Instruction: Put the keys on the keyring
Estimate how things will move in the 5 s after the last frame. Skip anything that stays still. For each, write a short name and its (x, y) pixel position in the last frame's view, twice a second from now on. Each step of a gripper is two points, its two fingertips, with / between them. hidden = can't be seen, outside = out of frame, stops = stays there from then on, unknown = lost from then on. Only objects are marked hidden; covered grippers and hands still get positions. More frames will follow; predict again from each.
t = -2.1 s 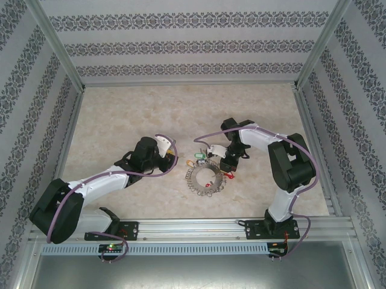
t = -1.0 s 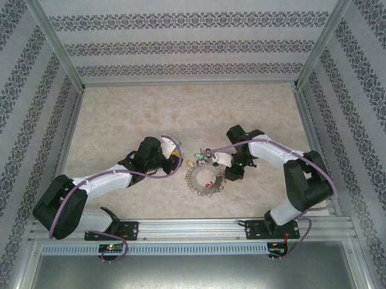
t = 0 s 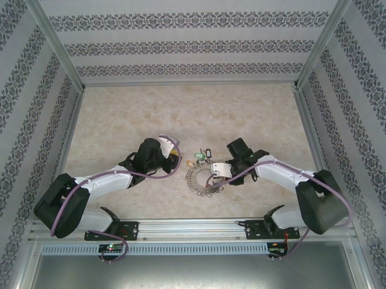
large metal keyring disc: (206, 178) (206, 178) (205, 177) (205, 177) (205, 177) (205, 176) (206, 175) (208, 170) (210, 162) (210, 160) (210, 159)
key with red tag: (209, 184) (209, 184) (210, 184) (210, 184) (209, 183) (209, 183) (207, 176) (206, 168) hidden (208, 152) (208, 149)
robot's left gripper: (176, 153)/(181, 157) (176, 153)/(181, 156) (176, 152)/(181, 155) (176, 153)/(181, 157) (176, 154)/(180, 157) (179, 154)/(183, 158) (201, 151)/(205, 156) (205, 145)/(210, 150) (209, 145)/(212, 147) (207, 145)/(209, 146) (203, 146)/(206, 146)
robot's right gripper: (225, 179)/(225, 176) (226, 180)/(225, 177) (225, 178)/(225, 175) (224, 174)/(224, 171) (224, 175)/(224, 173) (223, 174)/(223, 173) (222, 172)/(222, 172) (219, 162)/(219, 162) (214, 151)/(214, 151) (213, 148)/(213, 148) (212, 147)/(212, 147)

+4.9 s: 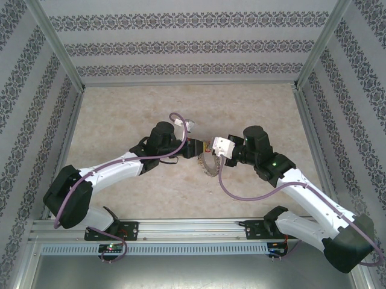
large metal keyring disc: (210, 159) (208, 159) (204, 160) (204, 162) (204, 163) (204, 163) (203, 162) (200, 161) (198, 160) (195, 162) (193, 165)
key with red tag: (208, 149) (206, 149) (204, 149) (202, 151) (203, 148) (205, 144) (203, 142) (198, 141) (194, 141) (190, 145) (190, 152)
robot's left gripper: (204, 146)/(206, 146) (187, 140)/(194, 142) (196, 140)/(200, 141) (201, 142)/(203, 144) (200, 145)/(203, 146) (201, 145)/(203, 145) (202, 143)/(202, 143) (196, 143)/(201, 144) (184, 132)/(188, 137) (190, 141)/(192, 150) (191, 145)/(191, 149)
robot's right gripper: (213, 147)/(213, 147) (211, 147)/(211, 147) (209, 147)/(209, 147) (207, 149)/(207, 149) (206, 150)/(206, 150) (206, 149)/(206, 149) (205, 147)/(205, 147) (204, 138)/(204, 138) (204, 139)/(204, 138) (197, 143)/(197, 143) (192, 147)/(192, 147)

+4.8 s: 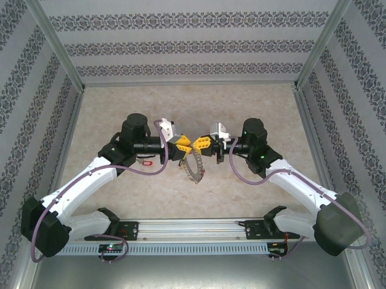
large metal keyring disc: (193, 164) (192, 167) (190, 169) (189, 170) (192, 174) (193, 173) (194, 167) (194, 161) (193, 157) (191, 156) (188, 158)
key with red tag: (190, 151) (189, 154) (188, 153) (189, 152) (191, 156) (190, 154) (191, 150) (191, 146) (190, 143) (187, 142) (186, 144)
robot's left gripper: (190, 144)/(192, 150) (190, 149)/(190, 149) (187, 153)/(188, 154) (188, 157)/(188, 157) (190, 161)/(190, 161) (190, 161)/(190, 161) (189, 149)/(190, 153) (190, 148)/(191, 150) (191, 148)/(191, 151) (183, 134)/(185, 139) (190, 129)/(192, 132)
robot's right gripper: (193, 146)/(193, 146) (192, 148)/(192, 148) (195, 156)/(195, 151) (197, 165)/(196, 159) (194, 162)/(194, 157) (192, 161)/(192, 161) (194, 155)/(194, 154) (193, 147)/(193, 147) (194, 143)/(194, 142) stops

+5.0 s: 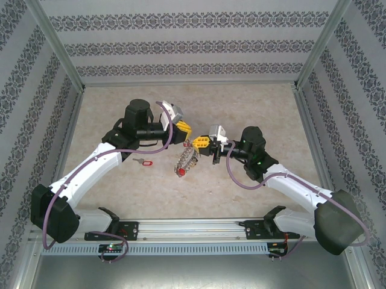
key with red tag: (186, 144) (186, 144) (188, 138) (190, 137) (189, 141) (187, 144) (186, 146) stops
robot's left gripper: (190, 129)/(192, 132) (188, 138)/(190, 141) (183, 130)/(185, 134) (186, 135)/(188, 141) (188, 144)/(188, 145) (188, 147)/(188, 148) (184, 144)/(184, 149) (186, 144)/(186, 147) (185, 144)/(185, 149) (184, 146)/(185, 150) (185, 148)/(185, 150)
robot's right gripper: (193, 143)/(193, 143) (191, 142)/(191, 141) (192, 136)/(192, 136) (193, 138)/(193, 138) (192, 141)/(192, 140) (190, 142)/(190, 142) (188, 145)/(188, 145) (188, 147)/(188, 147) stops

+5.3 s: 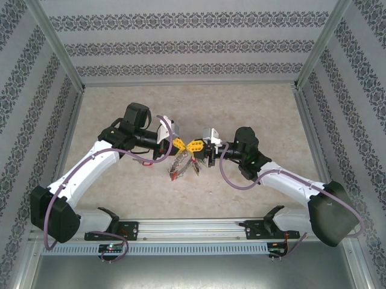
large metal keyring disc: (182, 163) (182, 163) (184, 165) (183, 165) (183, 163) (188, 157) (188, 149) stops
key with red tag: (184, 149) (183, 150) (184, 152) (184, 151) (183, 149) (186, 143) (186, 135) stops
robot's left gripper: (185, 149)/(185, 149) (183, 150)/(183, 150) (185, 153)/(185, 154) (185, 153)/(185, 154) (185, 150)/(185, 151) (184, 143)/(185, 147) (185, 142)/(186, 147) (170, 115)/(177, 123) (182, 130)/(187, 129) (184, 134)/(187, 132) (186, 132)/(186, 132)
robot's right gripper: (186, 148)/(186, 148) (191, 154)/(192, 149) (190, 155)/(191, 149) (188, 154)/(188, 154) (188, 150)/(188, 150) (190, 142)/(190, 142) (190, 136)/(190, 136) (189, 138)/(189, 138) (190, 138)/(190, 137) (190, 139)/(190, 139) (190, 135)/(191, 134)

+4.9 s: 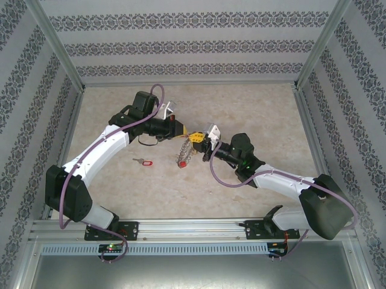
large metal keyring disc: (185, 151) (186, 147) (184, 146) (186, 151) (187, 155) (185, 157) (182, 158) (185, 160) (186, 161) (188, 164) (189, 165)
key with red tag: (184, 136) (183, 134) (183, 131) (186, 137) (188, 138) (188, 140) (186, 144) (185, 144) (186, 146) (188, 149) (189, 151)
robot's left gripper: (186, 133)/(186, 133) (182, 133)/(185, 131) (170, 127)/(177, 124) (173, 125)/(176, 132) (187, 141)/(187, 145) (184, 139)/(184, 146) (184, 138)/(185, 146) (185, 146)/(185, 146) (183, 148)/(183, 149) (186, 150)/(186, 150) (188, 151)/(188, 151)
robot's right gripper: (190, 137)/(190, 137) (189, 132)/(189, 132) (189, 132)/(189, 132) (190, 136)/(190, 136) (188, 141)/(188, 141) (188, 142)/(188, 142) (187, 144)/(188, 144) (188, 146)/(188, 145) (196, 152)/(197, 146) (192, 154)/(193, 148) (191, 155)/(191, 150)

